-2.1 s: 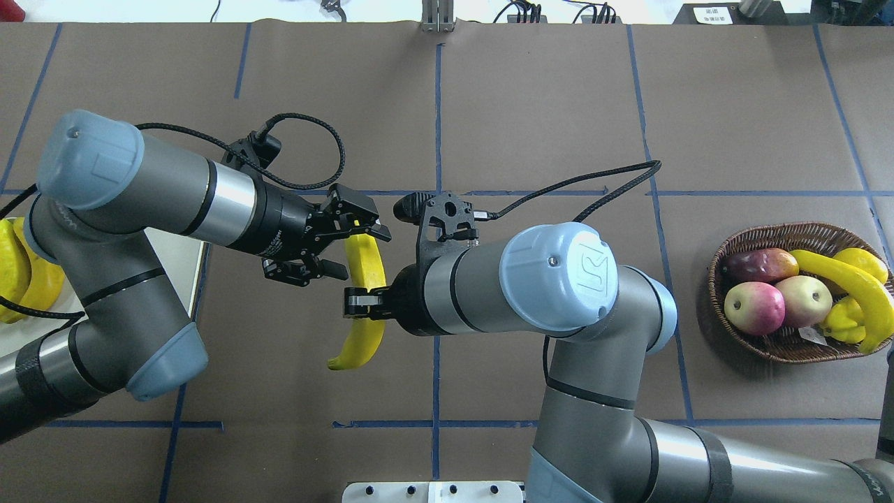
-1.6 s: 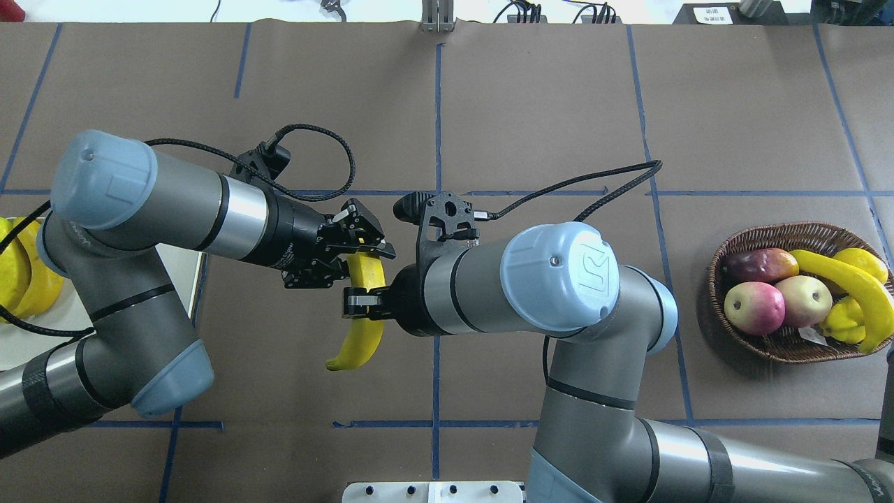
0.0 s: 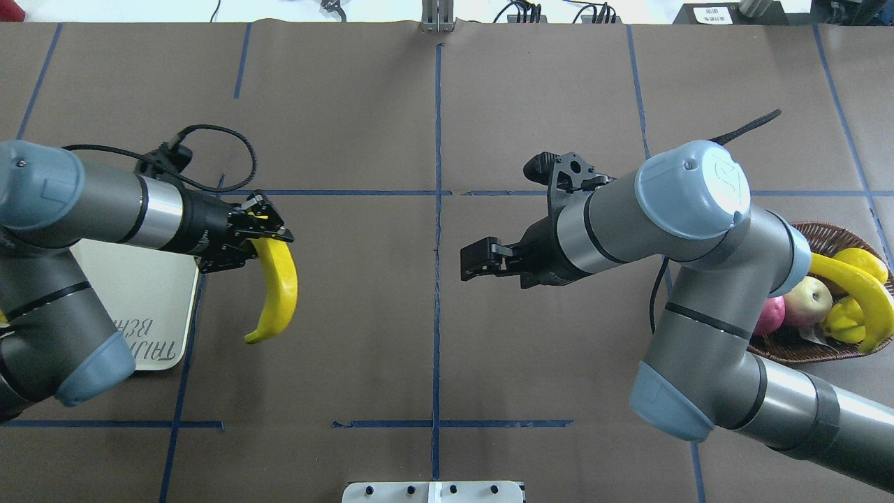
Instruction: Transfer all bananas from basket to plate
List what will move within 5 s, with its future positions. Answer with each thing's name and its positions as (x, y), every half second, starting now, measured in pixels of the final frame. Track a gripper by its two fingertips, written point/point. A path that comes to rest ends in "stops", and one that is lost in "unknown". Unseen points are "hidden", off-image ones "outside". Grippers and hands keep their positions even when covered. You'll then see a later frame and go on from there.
yellow banana: (278, 288) (159, 283) (93, 286) (81, 280) stops
robot's left gripper: (282, 253)/(295, 240) (154, 251)/(167, 237) (83, 258)/(96, 245) (51, 259)/(77, 238) (23, 241)/(65, 204) (64, 237)/(108, 201) (93, 244)/(137, 211) stops
robot's right gripper: (462, 275)/(517, 282) (545, 268)/(601, 264) (585, 268)/(641, 256) (584, 268)/(639, 255) (592, 269)/(647, 257) (661, 286)/(715, 268) (753, 293)/(803, 268) (834, 290)/(877, 262) (870, 305)/outside (871, 307)/outside (867, 303)/outside

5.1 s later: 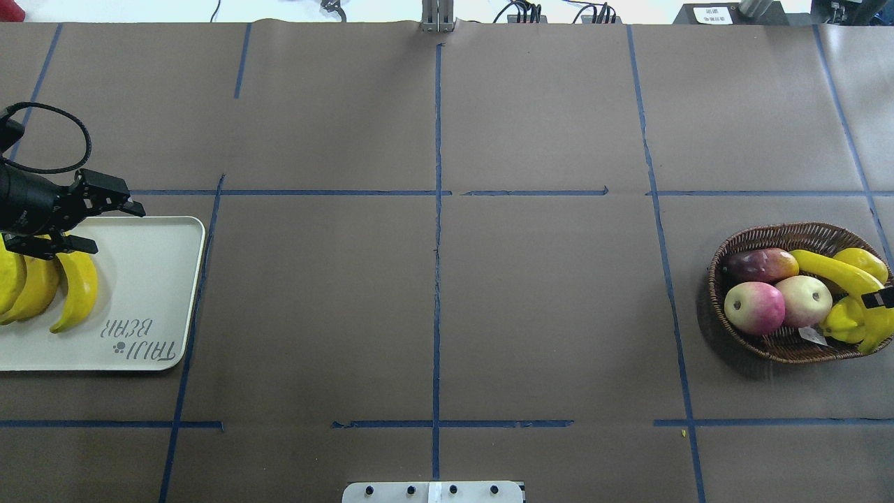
yellow banana: (858, 291) (858, 291) (856, 291) (854, 291) (847, 288) (838, 271) (820, 236) (732, 213) (611, 205) (498, 218) (421, 247)
robot's left gripper: (97, 246)/(141, 213) (97, 246)/(142, 212) (97, 246)/(142, 213) (96, 247)/(141, 213) (96, 247)/(141, 214) (100, 246)/(144, 213) (129, 245)/(172, 213) (204, 239)/(246, 210) (276, 247)/(318, 207) (331, 245)/(370, 195) (362, 238)/(398, 188)
robot's right gripper: (865, 302)/outside (854, 305)/(890, 297) (848, 310)/(879, 303) (845, 312)/(871, 306) (844, 308)/(862, 303) (842, 286)/(859, 279) (819, 248)/(835, 242) (725, 225)/(741, 224) (603, 213)/(621, 218) (484, 225)/(505, 232) (408, 259)/(431, 265)

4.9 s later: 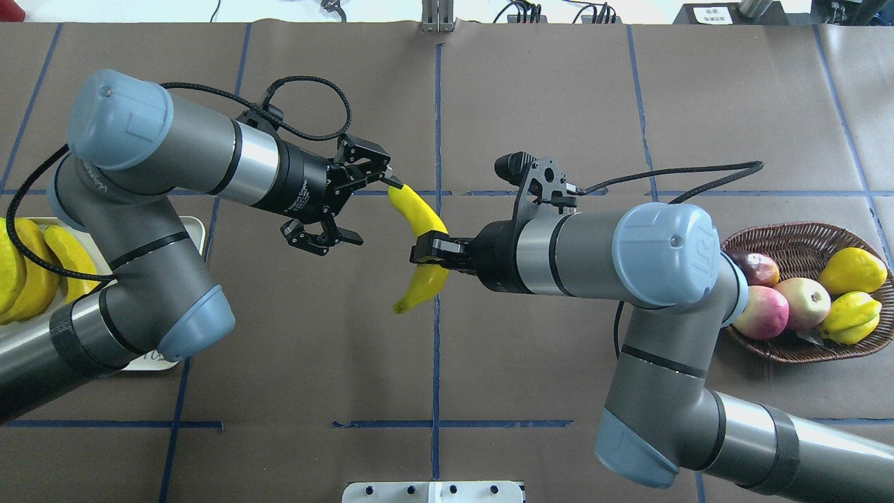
yellow banana: (423, 245) (406, 262) (401, 267) (400, 271) (399, 272) (393, 272) (334, 255) (270, 236) (203, 250) (136, 266) (115, 270)
robot's left gripper: (361, 238)/(397, 187) (363, 242)/(399, 193) (365, 249)/(401, 202) (369, 251)/(403, 207) (381, 242)/(398, 221) (379, 241)/(393, 223) (345, 236)/(358, 218) (253, 210)/(265, 193) (161, 213)/(176, 198) (117, 235)/(133, 222) (81, 252)/(98, 240)
robot's right gripper: (414, 254)/(437, 261) (393, 275)/(418, 278) (391, 280)/(416, 279) (391, 283)/(416, 279) (391, 285)/(416, 281) (383, 295)/(431, 288) (423, 281)/(481, 276) (520, 244)/(579, 245) (622, 250)/(678, 238) (745, 252)/(797, 227) (768, 255)/(819, 228)

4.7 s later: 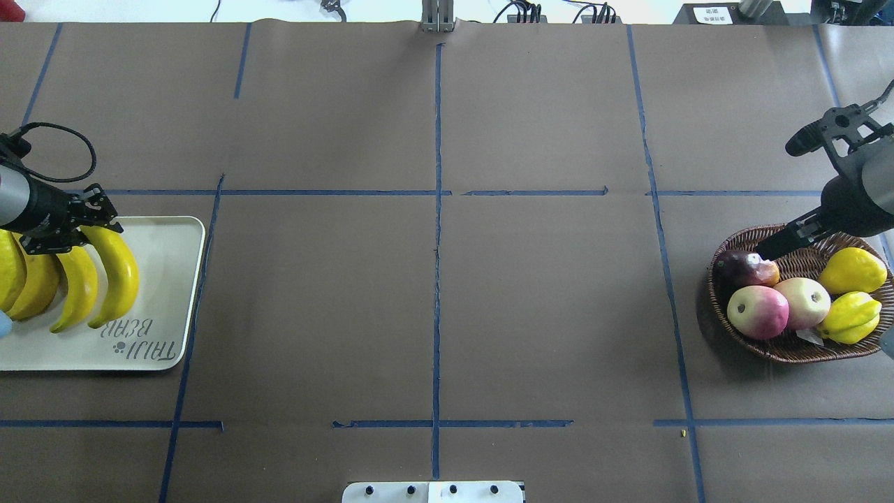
robot's left gripper: (102, 241)/(119, 229) (77, 252)/(96, 239) (44, 248)/(91, 217) outside/(2, 227) outside outside outside outside outside outside outside
robot's right gripper: (759, 253)/(811, 227) (768, 255)/(819, 228) (779, 255)/(830, 227) (838, 257)/(886, 226) outside outside outside outside stops

